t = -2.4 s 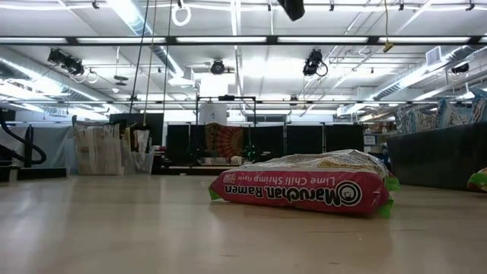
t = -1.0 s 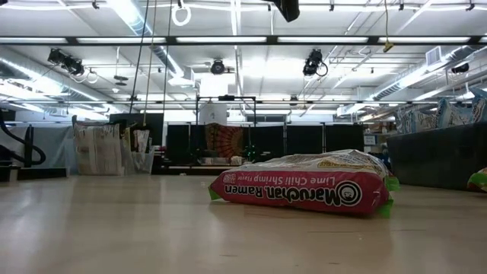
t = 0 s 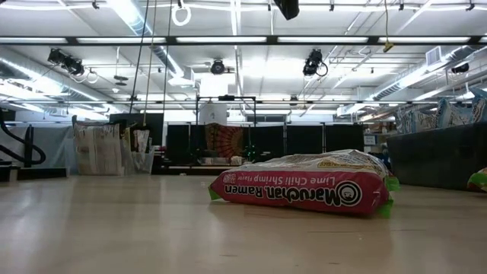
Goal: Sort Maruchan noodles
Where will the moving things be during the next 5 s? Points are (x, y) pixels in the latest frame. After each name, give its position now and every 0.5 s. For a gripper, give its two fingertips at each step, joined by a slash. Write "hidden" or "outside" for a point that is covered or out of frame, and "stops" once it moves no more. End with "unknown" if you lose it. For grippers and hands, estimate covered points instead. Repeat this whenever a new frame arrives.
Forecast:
robot's right gripper: outside (231, 26)/(244, 46) (232, 36)/(246, 54) (233, 40)/(247, 58) (238, 44)/(245, 60) (312, 73)/(292, 83) (331, 77)/(304, 85) (340, 81)/(312, 89) (339, 80)/(313, 89) (345, 83)/(317, 90) (328, 17)/(306, 34)

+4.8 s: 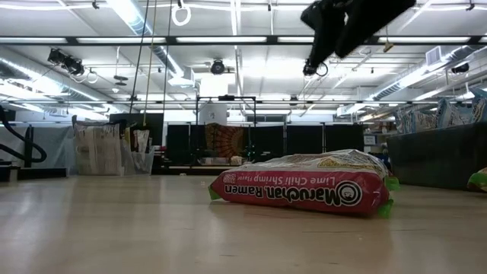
robot's right gripper: (338, 62)/(314, 70) outside outside outside outside outside outside outside outside outside outside

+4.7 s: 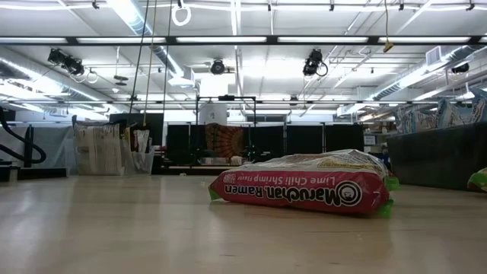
pink Maruchan ramen packet: (303, 183) (303, 183) (303, 183) (303, 183) (343, 186) (351, 186) (360, 187) (359, 182) (336, 165) hidden hidden
robot's left gripper: outside outside outside (217, 143)/(236, 125) (247, 184)/(261, 169) (253, 177)/(270, 155) (270, 197)/(301, 156) (294, 180)/(302, 170) (246, 60)/(246, 59) outside outside
robot's right gripper: outside outside outside (401, 6)/(378, 28) (384, 14)/(368, 35) (380, 15)/(367, 37) (377, 17)/(365, 39) (373, 20)/(360, 40) (390, 6)/(368, 31) outside outside

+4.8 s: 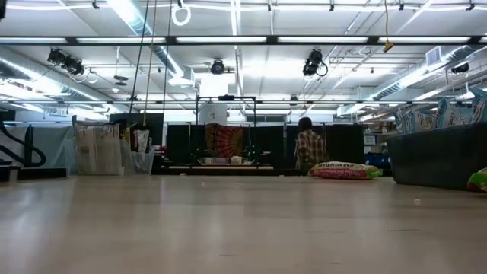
pink and yellow Maruchan ramen packet: (483, 180) (483, 180) (483, 180) (483, 180) (483, 180) (483, 180) (483, 180) (428, 179) (359, 177) (345, 177) (352, 177)
robot's left gripper: outside outside outside outside outside outside outside outside (170, 30)/(179, 2) (229, 134)/(252, 101) (276, 183)/(302, 134)
robot's right gripper: outside outside/(211, 5) outside/(205, 6) outside/(215, 23) (257, 11)/(259, 46) outside outside outside (376, 109)/(344, 111) (428, 64)/(385, 73) (442, 58)/(397, 70)

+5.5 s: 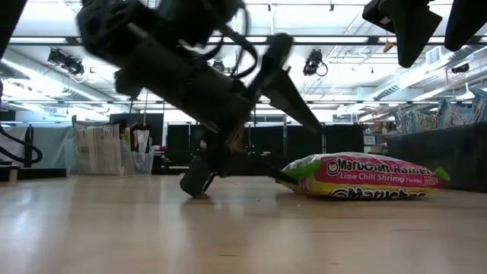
pink and yellow Maruchan ramen packet: (361, 177) (368, 176) (395, 175) (404, 176) (402, 175) (389, 176) (377, 175) (369, 176) (358, 173) (344, 170) hidden
robot's left gripper: (295, 186)/(323, 139) (307, 192)/(335, 151) (322, 192)/(335, 174) (327, 199)/(350, 173) (324, 182)/(349, 154) (331, 170)/(354, 141) (324, 177)/(351, 148) (316, 183)/(344, 155) (323, 173)/(337, 158) (278, 135)/(294, 123) outside
robot's right gripper: (449, 54)/(404, 70) (476, 99)/(427, 103) outside/(461, 101) outside/(466, 119) (453, 173)/(414, 166) (424, 180)/(388, 171) (411, 179)/(379, 169) (404, 177)/(373, 168) (398, 158)/(368, 149) (390, 66)/(369, 64) (369, 11)/(355, 19)

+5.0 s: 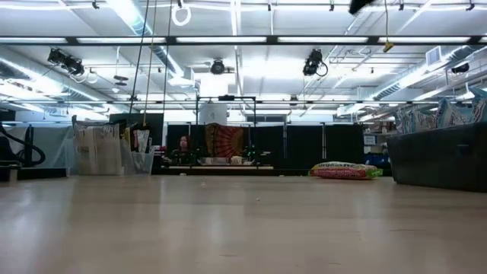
pink Maruchan ramen packet: (345, 170) (345, 170) (345, 170) (345, 170) (345, 170) (342, 170) (333, 170) (327, 170) (323, 169) (312, 170) (309, 170)
robot's left gripper: outside outside outside outside outside outside (213, 50)/(222, 36) (218, 63)/(224, 46) (217, 64)/(221, 46) (216, 63)/(220, 44) (214, 64)/(217, 44)
robot's right gripper: (369, 11)/(355, 19) outside outside (314, 37)/(323, 44) (344, 132)/(354, 128) (358, 170)/(366, 167) (323, 142)/(326, 139) (317, 154)/(329, 155) (305, 168)/(326, 172) (296, 168)/(306, 171) (288, 144)/(289, 145)

